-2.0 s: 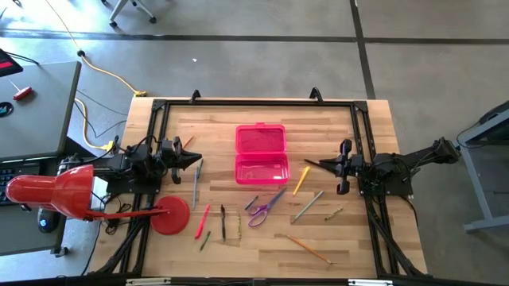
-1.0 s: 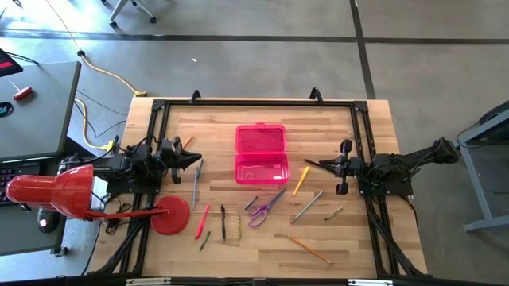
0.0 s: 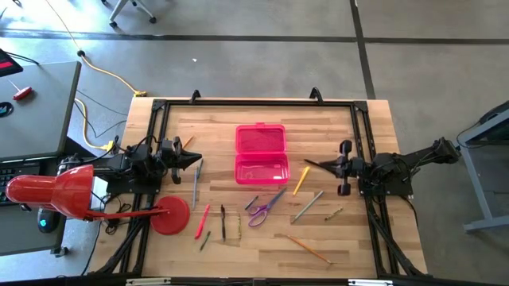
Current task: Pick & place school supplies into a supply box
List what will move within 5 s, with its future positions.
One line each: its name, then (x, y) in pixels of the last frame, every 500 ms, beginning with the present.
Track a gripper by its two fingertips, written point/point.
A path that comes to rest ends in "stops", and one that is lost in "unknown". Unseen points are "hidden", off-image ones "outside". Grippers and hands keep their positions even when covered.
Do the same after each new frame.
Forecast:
robot's left gripper: (202, 155)/(202, 156) (202, 155)/(202, 156) (202, 155)/(202, 156) (202, 155)/(202, 156) (202, 154)/(202, 155) (197, 144)/(198, 145) (200, 146)/(200, 147) (200, 146)/(200, 147) (200, 148)/(200, 149) (201, 150)/(201, 150) (199, 145)/(199, 145)
robot's right gripper: (319, 166)/(319, 166) (319, 166)/(319, 166) (319, 166)/(319, 166) (322, 164)/(322, 164) (328, 170)/(328, 170) (301, 187)/(301, 187) (274, 199)/(274, 199) (260, 223)/(260, 223) (260, 227)/(260, 227) (254, 215)/(254, 215) (254, 219)/(254, 219)

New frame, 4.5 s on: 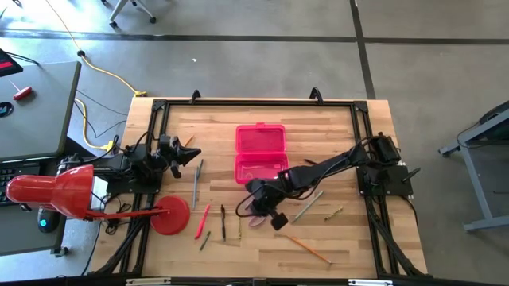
robot's right gripper: (253, 214)/(253, 214) (255, 220)/(255, 220) (258, 228)/(257, 228) (260, 235)/(257, 229) (258, 226)/(256, 221) (262, 225)/(260, 220) (259, 226)/(259, 225) (249, 220)/(249, 220) (246, 190)/(246, 190) (251, 173)/(251, 173) (250, 184)/(250, 184)

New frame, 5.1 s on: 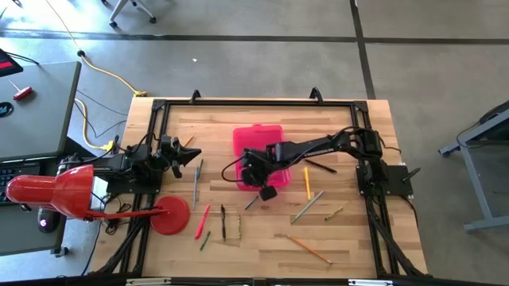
robot's right gripper: (250, 185)/(250, 185) (252, 187)/(252, 186) (251, 181)/(249, 177) (251, 183)/(249, 177) (250, 177)/(248, 170) (252, 198)/(249, 192) (252, 214)/(249, 207) (250, 207)/(248, 201) (249, 208)/(247, 202) stops

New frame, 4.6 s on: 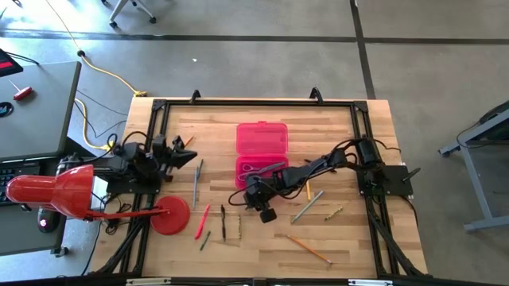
blue-gray crayon: (251, 203) (251, 203) (251, 204) hidden hidden hidden hidden (277, 180) stops
robot's right gripper: (250, 208)/(248, 203) (251, 209)/(249, 205) (249, 208)/(249, 206) (260, 183)/(260, 182) (273, 182)/(273, 181) (269, 179)/(269, 175) (285, 168)/(285, 164) (307, 169)/(309, 165) (318, 168)/(320, 165) (315, 173)/(317, 169) (309, 173)/(309, 173)

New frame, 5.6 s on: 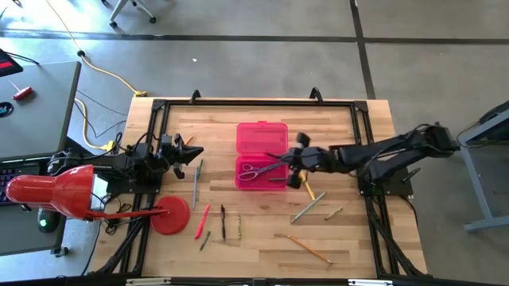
black pen: (282, 160) (263, 182) (263, 184) (266, 190) (266, 190) (266, 190) (266, 190) (259, 189) stops
yellow marker: (308, 186) (308, 186) (308, 186) (308, 186) (308, 186) (308, 186) (310, 181) (301, 168) (276, 169) (265, 184) (265, 184)
robot's right gripper: (277, 160)/(277, 160) (262, 182)/(262, 181) (261, 187)/(261, 183) (270, 184)/(270, 178) (301, 190)/(304, 185) (302, 182)/(305, 179) (305, 177)/(305, 176) (295, 165)/(295, 164) (259, 171)/(259, 171) (255, 182)/(255, 182) (267, 194)/(266, 190)

